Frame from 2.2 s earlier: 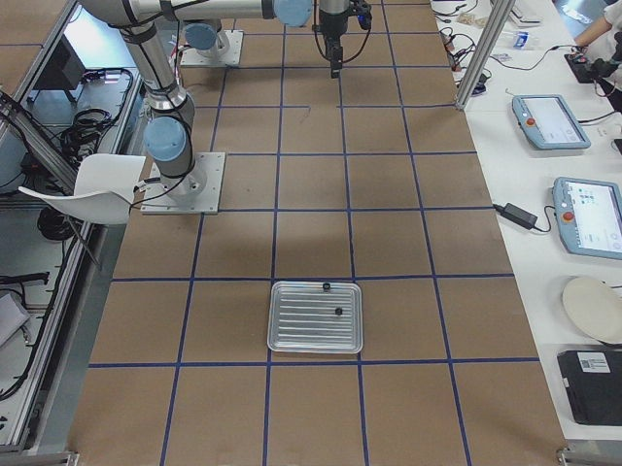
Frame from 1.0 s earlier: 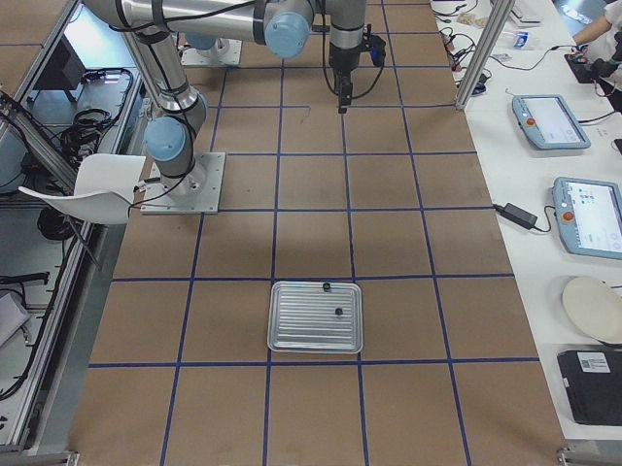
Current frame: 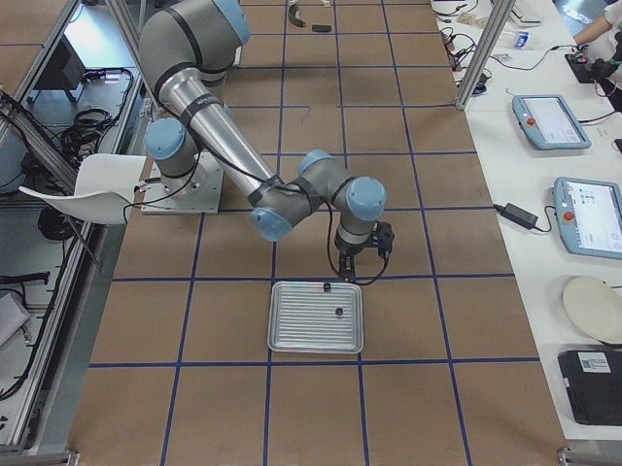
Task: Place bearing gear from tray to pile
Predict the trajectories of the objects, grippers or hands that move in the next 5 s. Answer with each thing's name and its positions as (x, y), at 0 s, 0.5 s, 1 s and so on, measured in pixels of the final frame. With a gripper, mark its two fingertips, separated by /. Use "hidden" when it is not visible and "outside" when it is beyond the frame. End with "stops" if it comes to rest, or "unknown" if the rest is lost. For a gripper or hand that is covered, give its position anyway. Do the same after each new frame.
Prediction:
small black bearing gear: (338, 311) (338, 311) (338, 311) (339, 312) (340, 313) (352, 298) (360, 202) (359, 111) (346, 104) (332, 97) (326, 93)
robot's right gripper: (342, 247)/(341, 276) (339, 283)/(342, 312) (338, 297)/(342, 321) (338, 305)/(341, 318) (339, 307)/(340, 317) (350, 287)/(351, 294) (373, 168)/(374, 174) (348, 91)/(349, 95) (326, 84)/(328, 88) (326, 82)/(327, 88) (347, 92)/(354, 110)

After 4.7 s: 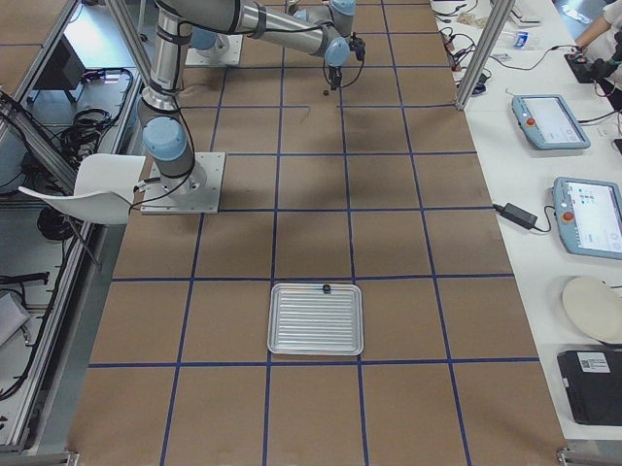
small black bearing gear: (326, 93) (326, 93) (326, 93) (326, 93) (326, 93) (326, 93) (328, 89) (333, 80) (337, 57) (338, 19) hidden
small black bearing gear: (327, 288) (327, 288) (327, 288) (327, 288) (327, 288) (327, 288) (327, 289) (327, 290) (327, 290) (327, 289) (338, 241)
robot's left gripper: outside outside/(326, 6) (329, 20)/(329, 32) (332, 51)/(331, 64) (332, 71)/(329, 84) (330, 82)/(327, 94) (329, 88)/(327, 93) (332, 83)/(331, 87) (345, 44)/(344, 47) (341, 8)/(340, 11) outside/(332, 1)
robot's right gripper: (335, 79)/(337, 91) (354, 123)/(366, 143) (338, 200)/(359, 222) (324, 269)/(351, 285) (321, 280)/(350, 288) (321, 284)/(346, 289) (319, 285)/(343, 291) (320, 288)/(338, 292) (323, 291)/(333, 293) (322, 288)/(330, 292) (334, 241)/(342, 246)

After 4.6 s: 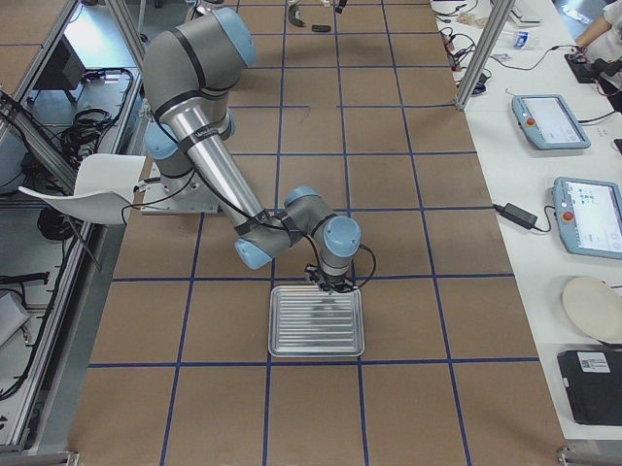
small black bearing gear: (328, 288) (340, 228) (344, 170) (327, 114) (325, 93) (330, 91) (334, 87) (329, 76) (327, 71) stops
robot's left gripper: (339, 4)/(338, 7) outside/(331, 2) (327, 7)/(327, 9) (323, 11)/(322, 14) (322, 13)/(321, 16) (323, 10)/(322, 16) (333, 4)/(332, 15) (348, 13)/(349, 25) (346, 28)/(352, 41) (333, 47)/(343, 60) (326, 59)/(336, 70)
robot's right gripper: (323, 284)/(331, 288) (338, 224)/(345, 229) (342, 149)/(346, 155) (327, 100)/(328, 105) (317, 81)/(316, 86) (318, 72)/(317, 84) (334, 74)/(336, 91) (343, 69)/(348, 88) (347, 46)/(348, 65) (342, 37)/(346, 56) (339, 44)/(343, 64)

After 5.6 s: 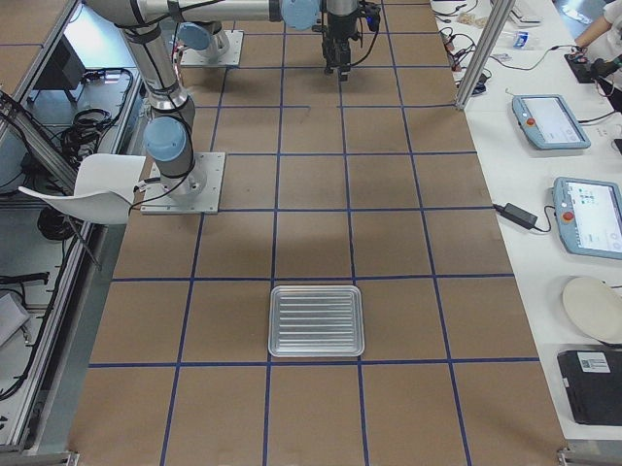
robot's left gripper: (329, 67)/(331, 70) (333, 63)/(334, 65) (348, 30)/(349, 32) outside outside (325, 4)/(325, 5) (324, 8)/(323, 9) (323, 10)/(323, 11) (322, 12)/(322, 13) (323, 12)/(322, 15) (327, 3)/(324, 10)

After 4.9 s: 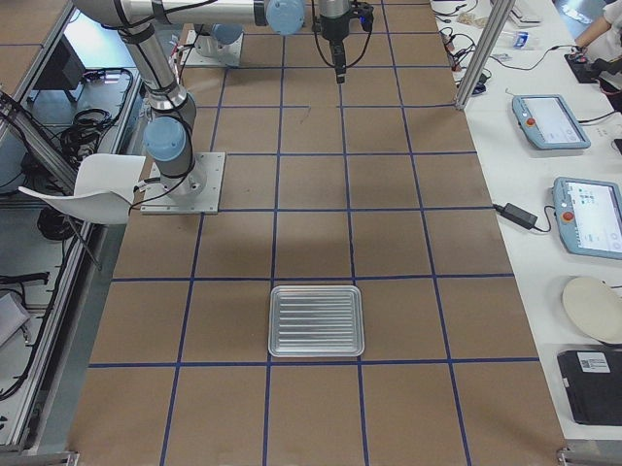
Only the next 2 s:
robot's left gripper: (324, 7)/(323, 13) outside/(332, 1) outside outside outside

